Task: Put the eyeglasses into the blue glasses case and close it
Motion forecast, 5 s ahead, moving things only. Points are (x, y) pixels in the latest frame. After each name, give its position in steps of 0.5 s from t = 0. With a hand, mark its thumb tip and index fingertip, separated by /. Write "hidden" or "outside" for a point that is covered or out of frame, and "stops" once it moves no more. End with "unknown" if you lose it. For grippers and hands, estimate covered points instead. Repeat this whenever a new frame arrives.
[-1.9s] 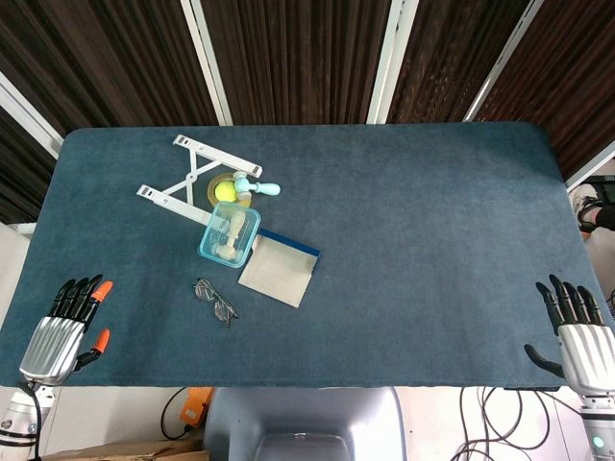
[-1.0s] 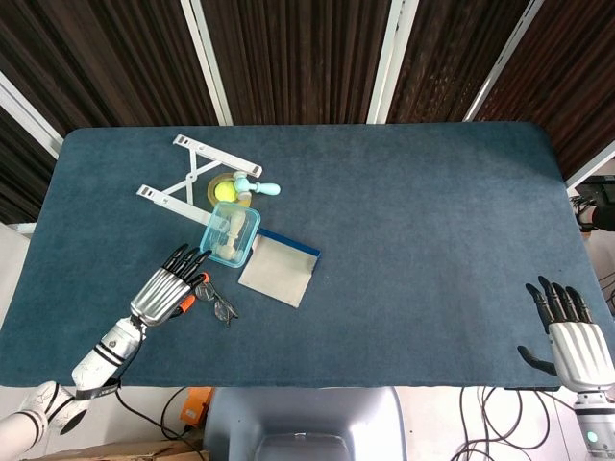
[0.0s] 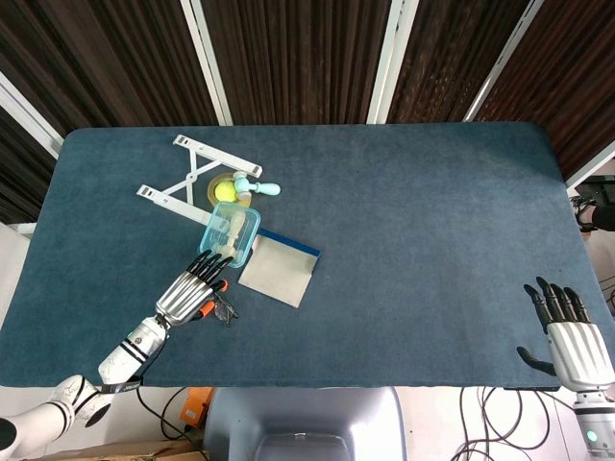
dark-framed eyeglasses: (215, 301) (215, 301) (215, 301) (217, 298) (235, 297) (264, 291) (274, 276) (273, 267) (279, 261) stops
left robot hand: (212, 303)/(226, 285) (213, 301)/(226, 286) (215, 299)/(225, 289) (216, 296)/(223, 290) (232, 294)/(239, 287) (263, 287)/(270, 280) (274, 272)/(281, 264) (272, 264)/(279, 255) (277, 259)/(283, 250) (276, 254)/(282, 243) (275, 254)/(282, 238)
right robot hand: (519, 349)/(526, 286) (520, 348)/(526, 285) (520, 348)/(527, 286) (519, 349)/(526, 286) (520, 350)/(528, 287) (529, 351)/(538, 287) (532, 351)/(541, 286) (535, 351)/(545, 287) (541, 350)/(555, 285) stops

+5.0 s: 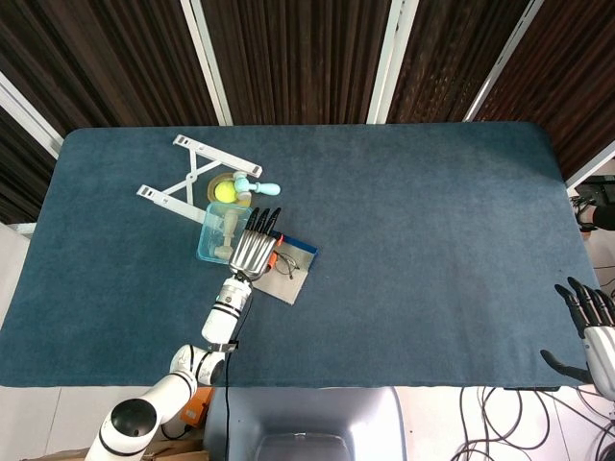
left robot hand: (275, 254)/(282, 238) (274, 249)/(280, 227) (274, 259)/(282, 234) (262, 292)/(275, 261) (255, 303)/(269, 271) (259, 302)/(276, 269) (264, 298)/(279, 265) (265, 296)/(278, 262) (266, 290)/(277, 261) (269, 283)/(276, 265) (270, 284)/(275, 270)
right robot hand: (542, 352)/(556, 286) (543, 352)/(557, 287) (541, 353)/(554, 288) (532, 357)/(540, 292) stops

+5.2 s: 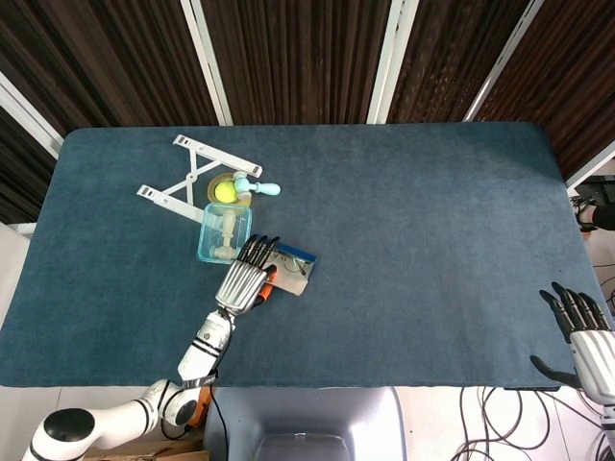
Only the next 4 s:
left robot hand: (270, 285)/(275, 273) (266, 277)/(272, 264) (272, 269)/(278, 255) (282, 262)/(287, 249) (284, 256)/(290, 243) (284, 252)/(292, 230) (284, 251)/(293, 219) (262, 265)/(270, 229) (208, 295)/(213, 249)
right robot hand: (532, 358)/(541, 292) (532, 356)/(542, 291) (534, 356)/(544, 290) (537, 357)/(548, 290) (539, 356)/(551, 290) (541, 356)/(554, 289) (542, 357)/(555, 289) (541, 357)/(553, 290) (535, 356)/(545, 291)

